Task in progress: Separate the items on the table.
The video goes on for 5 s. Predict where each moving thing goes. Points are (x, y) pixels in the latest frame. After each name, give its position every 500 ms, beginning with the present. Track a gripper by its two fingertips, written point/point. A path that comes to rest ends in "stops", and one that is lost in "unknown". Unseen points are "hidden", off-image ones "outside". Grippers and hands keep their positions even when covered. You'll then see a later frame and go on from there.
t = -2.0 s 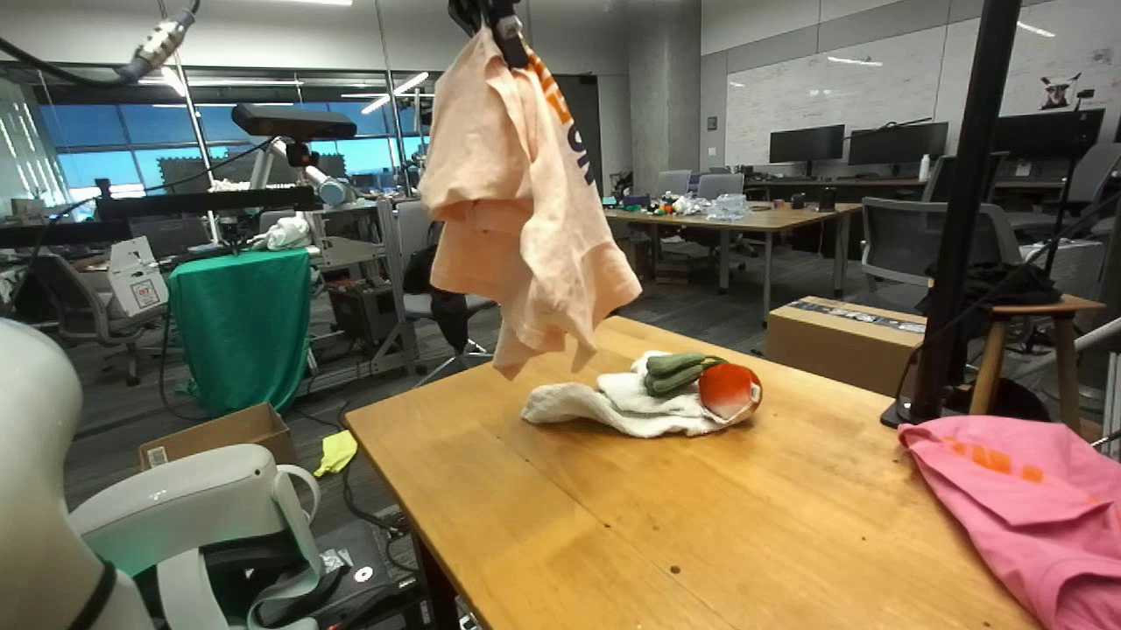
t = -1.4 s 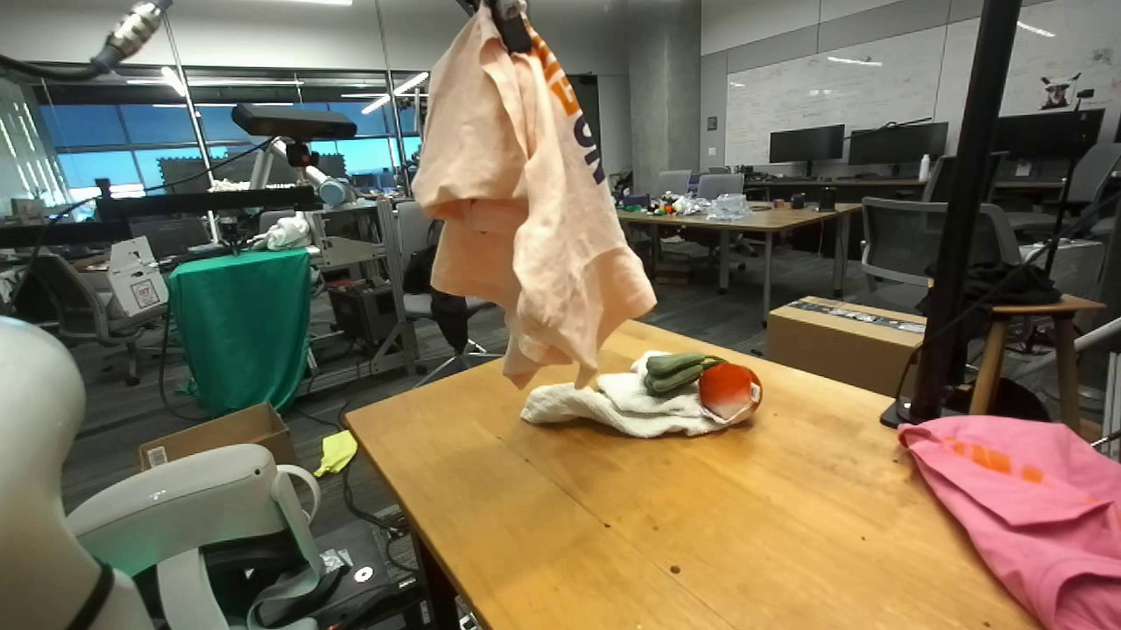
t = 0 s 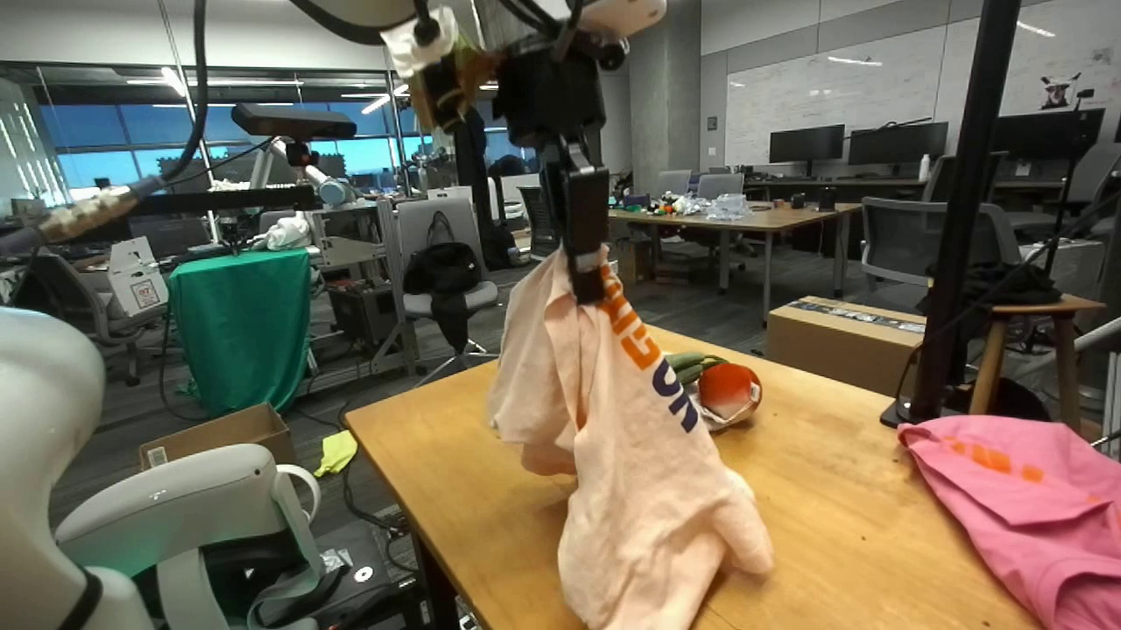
peach printed t-shirt: (617, 459) (617, 486) (617, 514) stops
gripper: (596, 300)/(594, 300) (591, 393)/(589, 390) (589, 446)/(587, 443) (596, 470)/(589, 458) (621, 446)/(597, 414) (650, 338)/(614, 322) (641, 312)/(602, 302) (613, 302)/(567, 298) (647, 297)/(594, 300) (706, 321)/(648, 326) (743, 334)/(684, 337)

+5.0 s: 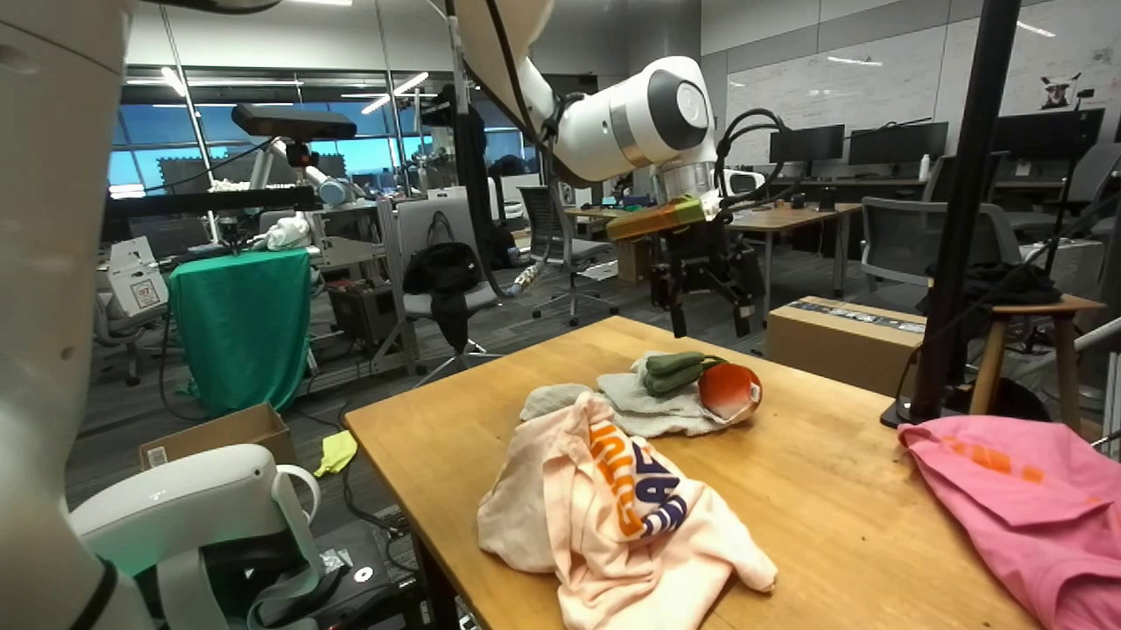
plush radish with green leaves: (706, 383) (706, 383) (708, 380) (707, 376) (703, 373) (698, 371) (694, 368) (690, 364) (659, 296) (601, 250) (538, 254)
gripper: (743, 334)/(684, 337) (777, 355)/(720, 351) (773, 377)/(728, 363) (763, 381)/(726, 362) (737, 388)/(713, 365) (723, 393)/(709, 375) (714, 392)/(710, 386) (703, 375)/(701, 372) (680, 298)/(677, 296) (613, 252)/(609, 249) (544, 258)/(539, 254)

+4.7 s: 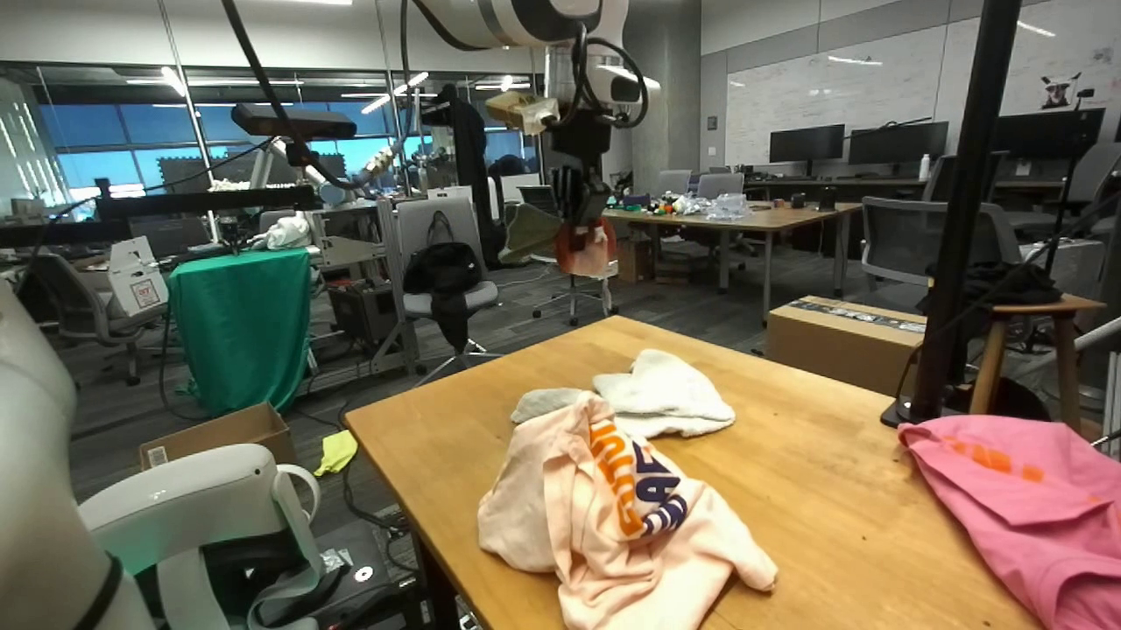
plush radish with green leaves: (564, 243) (515, 263) (504, 276) (498, 289) (501, 292) (514, 295) (527, 306) (538, 314) (550, 322) (556, 330) (552, 338)
gripper: (577, 250)/(573, 247) (530, 270)/(524, 266) (522, 291)/(516, 287) (515, 297)/(508, 295) (517, 299)/(510, 297) (530, 301)/(523, 299) (541, 311)/(534, 309) (563, 324)/(556, 323) (570, 331)/(563, 330) (576, 329)/(561, 328) (595, 319)/(557, 317)

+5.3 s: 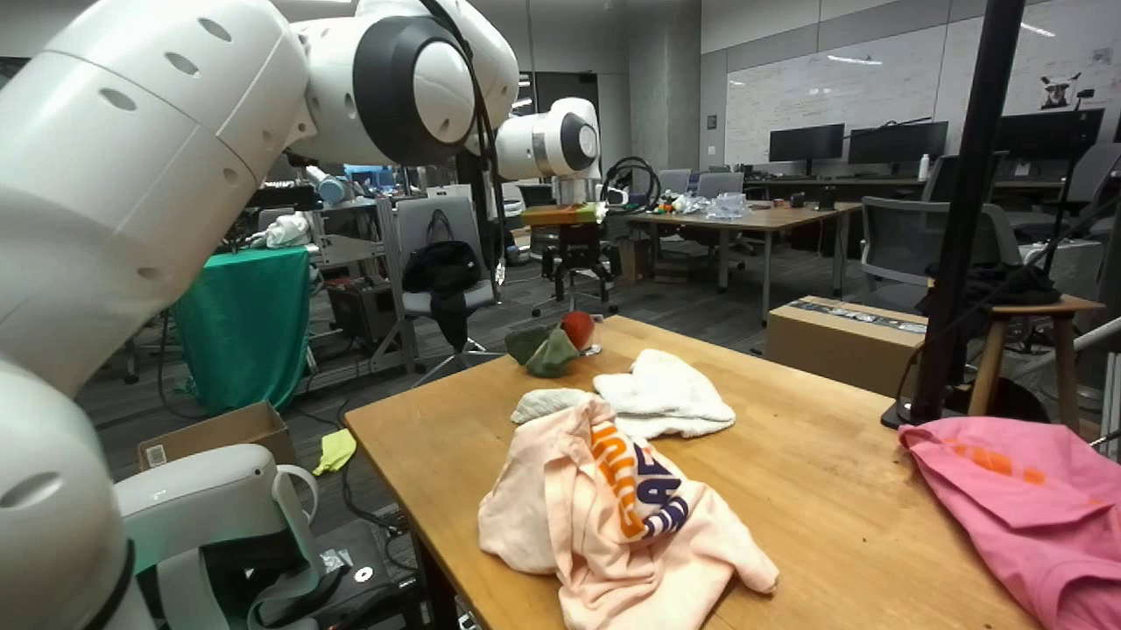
gripper: (604, 301)/(562, 301) (635, 236)/(592, 245) (687, 179)/(643, 197) (757, 162)/(712, 182) (848, 237)/(803, 231) (860, 357)/(848, 302) (867, 351)/(858, 291) (974, 361)/(949, 298) (1047, 433)/(1011, 364) (1118, 505)/(1070, 429) (1107, 563)/(1060, 481)

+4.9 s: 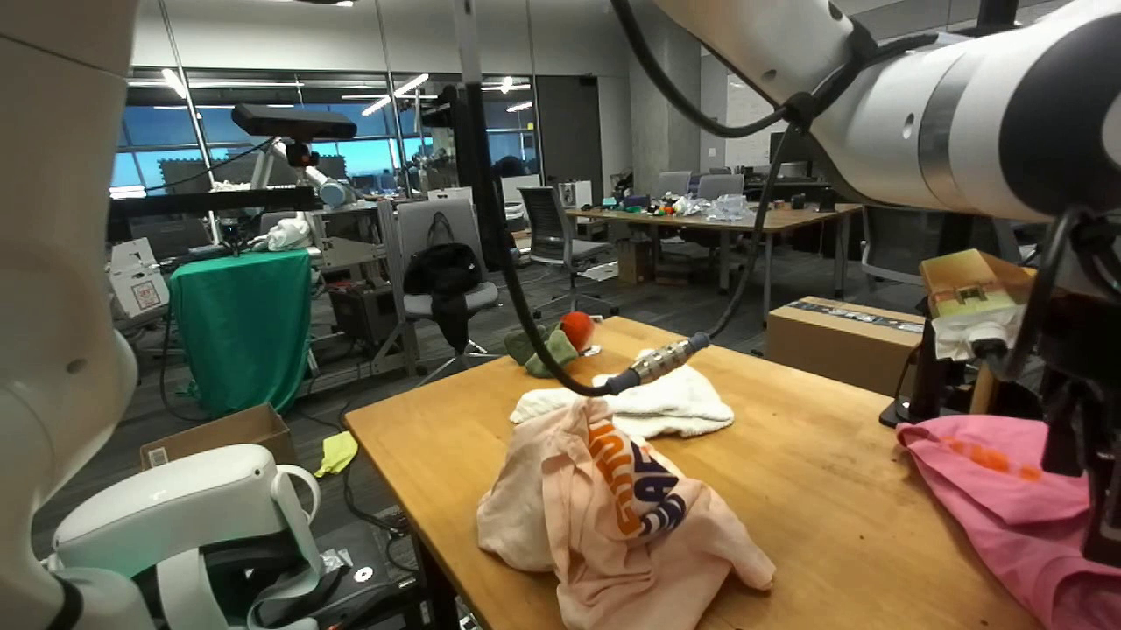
bright pink t-shirt: (1037, 506) (1037, 506) (1037, 506) (1037, 506) (1037, 506) (1037, 506) (1037, 506) (1037, 506) (1037, 506) (1044, 506) (1037, 478)
gripper: (1110, 558)/(1063, 476) (1105, 579)/(1057, 494) (1107, 587)/(1054, 500) (1064, 600)/(1013, 514) (1092, 606)/(1039, 517) outside/(1073, 530) outside/(1004, 546) (1035, 607)/(981, 522) (1065, 602)/(991, 513) (993, 562)/(932, 494) (975, 496)/(929, 463)

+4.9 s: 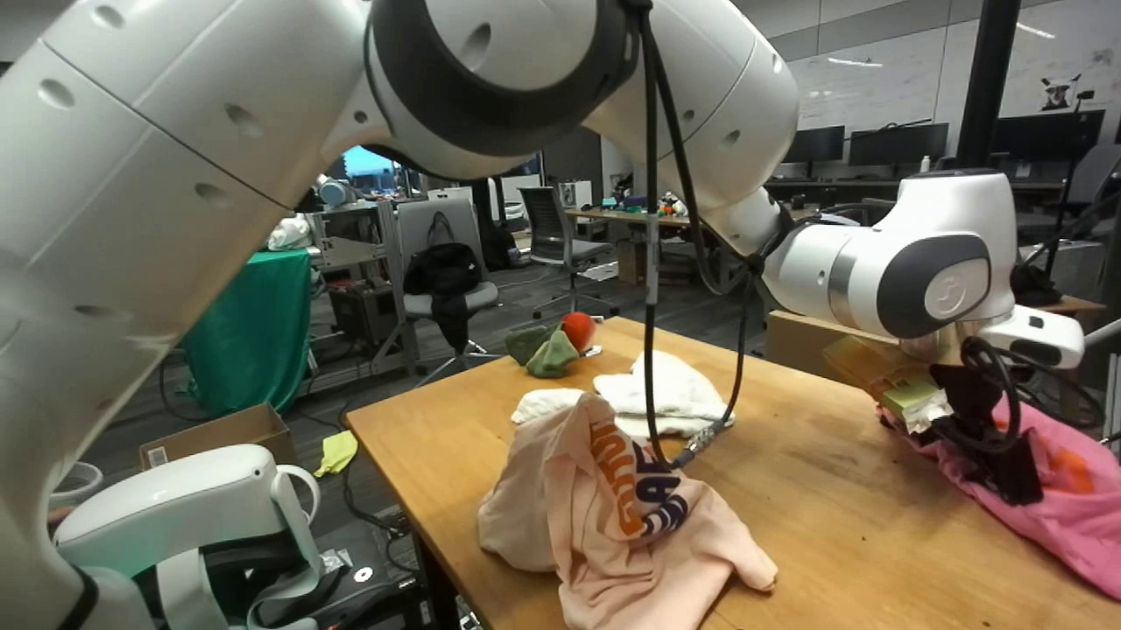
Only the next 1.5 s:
bright pink t-shirt: (1040, 479) (1024, 476) (955, 499) (955, 499)
gripper: (982, 507)/(928, 463) (949, 465)/(931, 454) (864, 430)/(842, 417) (819, 344)/(772, 329)

